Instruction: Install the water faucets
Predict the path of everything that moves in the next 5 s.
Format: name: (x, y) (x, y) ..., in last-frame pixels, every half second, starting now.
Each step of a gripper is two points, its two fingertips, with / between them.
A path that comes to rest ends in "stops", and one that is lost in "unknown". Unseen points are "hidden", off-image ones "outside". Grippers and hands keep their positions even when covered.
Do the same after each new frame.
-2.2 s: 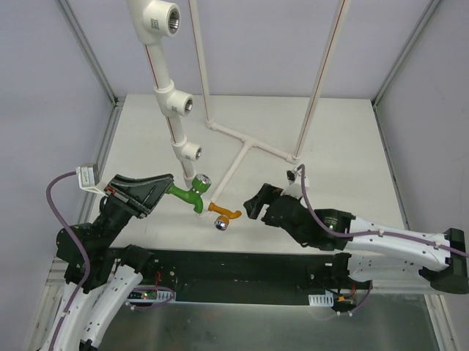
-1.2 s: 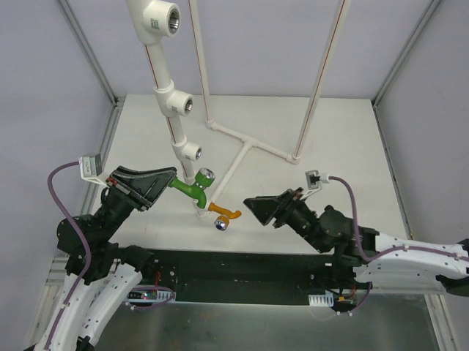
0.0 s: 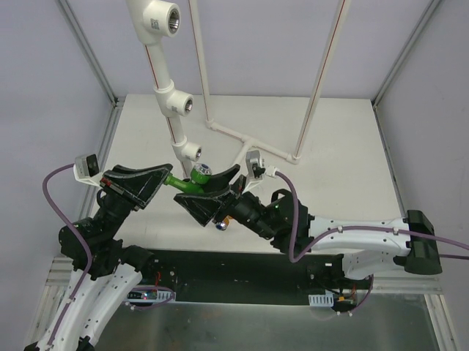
green faucet with chrome knob: (191, 183) (196, 185) (202, 186) (209, 189) (224, 198) (237, 205) (237, 200) (237, 193) (234, 191) (229, 188) (230, 186)
robot's left gripper: (168, 165)/(166, 167) (164, 164)/(161, 166) (160, 164)/(157, 166) (156, 169)/(156, 181) (174, 172)/(187, 185) (184, 153)/(199, 166) (202, 150)/(206, 155) (204, 150)/(209, 156) stops
robot's right gripper: (176, 194)/(184, 180) (169, 187)/(174, 178) (166, 182)/(170, 175) (202, 195)/(206, 188) (228, 210)/(233, 203) (227, 212)/(232, 204) (227, 207)/(233, 198) (227, 195)/(233, 185) (224, 194)/(228, 184) (220, 191)/(224, 181) (220, 188)/(224, 178)

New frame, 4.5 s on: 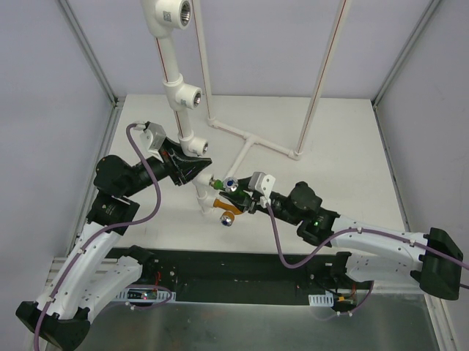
green faucet with chrome knob: (229, 188) (230, 186) (229, 184) (226, 185) (223, 186) (220, 184) (219, 183) (219, 180) (220, 176) stops
orange faucet with chrome knob: (229, 211) (229, 211) (228, 211) (226, 210) (225, 209) (223, 206) (221, 204) (221, 202) stops
robot's left gripper: (206, 150)/(211, 158) (206, 150)/(211, 158) (206, 150)/(210, 157) (205, 148)/(210, 155) (205, 147)/(211, 154) (202, 143)/(208, 149) (202, 139)/(208, 145) (202, 139)/(208, 145) (200, 135)/(207, 140) stops
robot's right gripper: (220, 191)/(224, 181) (220, 188)/(225, 178) (218, 188)/(222, 178) (213, 188)/(218, 179) (214, 187)/(218, 178) (210, 183)/(214, 174) (209, 180)/(213, 172) (210, 181)/(214, 171) (206, 177)/(211, 168) (206, 175)/(212, 170) (209, 173)/(211, 173)

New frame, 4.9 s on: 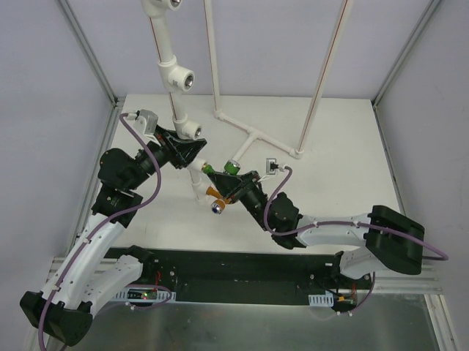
green faucet with chrome knob: (222, 174) (224, 178) (227, 183) (228, 182) (230, 188) (232, 194) (232, 195) (231, 191) (230, 186) (228, 182) (225, 178)
white pipe frame with threaded sockets: (234, 105) (236, 106) (237, 108) (238, 109) (240, 113) (242, 117) (243, 116) (242, 115) (241, 113) stops
orange faucet with chrome knob: (219, 200) (222, 202) (225, 204) (227, 206) (230, 210) (233, 213) (233, 214) (231, 212) (228, 211) (225, 209) (221, 208)
robot's left gripper: (202, 136)/(208, 141) (203, 136)/(210, 142) (206, 141)/(213, 147) (209, 145)/(215, 152) (214, 153)/(219, 161) (216, 158)/(221, 166) (216, 157)/(221, 166) (215, 154)/(219, 162) (212, 149)/(217, 156) (209, 147)/(215, 154) (207, 145)/(213, 151)
robot's right gripper: (209, 173)/(212, 173) (199, 183)/(197, 188) (202, 189)/(202, 193) (212, 199)/(218, 196) (226, 198)/(230, 190) (230, 195)/(233, 186) (231, 193)/(233, 184) (223, 197)/(226, 189) (214, 198)/(219, 192) (207, 198)/(211, 195) (203, 192)/(203, 194)

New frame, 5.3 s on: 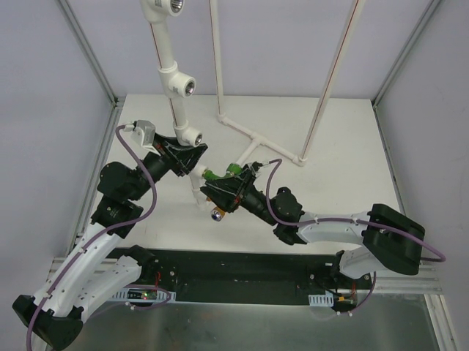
green faucet with chrome knob: (224, 176) (229, 178) (230, 187) (233, 196) (242, 199) (233, 196) (229, 193) (225, 191) (221, 189) stops
white pipe frame with threaded sockets: (237, 110) (239, 113) (238, 118) (237, 123) stops
orange faucet with chrome knob: (219, 208) (226, 210) (226, 216) (227, 222) stops
robot's left gripper: (203, 141)/(210, 147) (207, 146)/(214, 152) (210, 149)/(216, 157) (196, 168)/(207, 185) (186, 183)/(194, 195) (197, 182)/(198, 188) (200, 180)/(199, 187) (203, 179)/(202, 185) (204, 180)/(203, 182) stops
robot's right gripper: (205, 182)/(201, 188) (211, 181)/(204, 189) (213, 189)/(208, 195) (213, 215)/(212, 217) (225, 226)/(225, 224) (213, 224)/(212, 221) (207, 219)/(206, 215) (199, 214)/(198, 211) (194, 214)/(194, 211) (204, 204)/(207, 193) (209, 195)/(211, 184)

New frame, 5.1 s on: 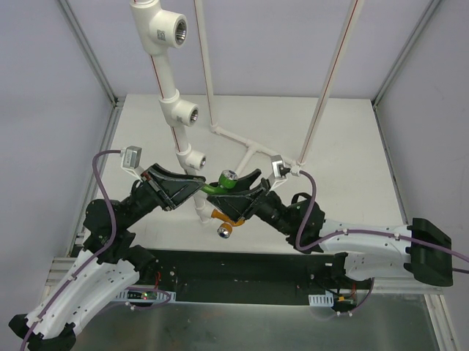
green faucet with chrome knob: (220, 187) (220, 187) (220, 186) (220, 185) (219, 184) (222, 189) (231, 195) (247, 193) (248, 193) (246, 194) (252, 194)
robot's left gripper: (204, 178)/(203, 180) (204, 177)/(203, 180) (204, 177)/(203, 179) (203, 176)/(202, 179) (203, 176)/(202, 179) (204, 180)/(204, 183) (198, 183)/(200, 192) (181, 182)/(190, 194) (185, 173)/(199, 185) (189, 167)/(203, 180) (196, 164)/(209, 177)
robot's right gripper: (208, 195)/(210, 184) (204, 193)/(207, 184) (202, 191)/(205, 184) (201, 192)/(204, 184) (200, 188)/(202, 184) (203, 193)/(206, 188) (219, 198)/(221, 192) (232, 199)/(235, 195) (231, 200)/(237, 196) (238, 200)/(245, 196) (242, 201)/(249, 197)

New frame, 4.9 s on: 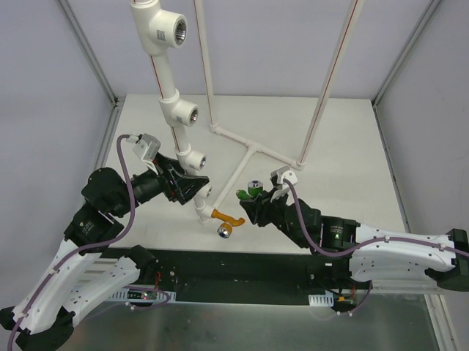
green faucet with chrome knob: (251, 194) (253, 194) (251, 194) (252, 190) (251, 188) (252, 189) (244, 196) (232, 209) (230, 207) (228, 205) (225, 203)
robot's right gripper: (242, 200)/(249, 197) (244, 200)/(251, 197) (242, 201)/(249, 197) (242, 198)/(249, 193) (243, 192)/(250, 186) (246, 195)/(253, 190) (238, 201)/(244, 194) (227, 212)/(232, 203) (226, 208)/(231, 199) (222, 204)/(227, 196) (219, 203)/(224, 194)

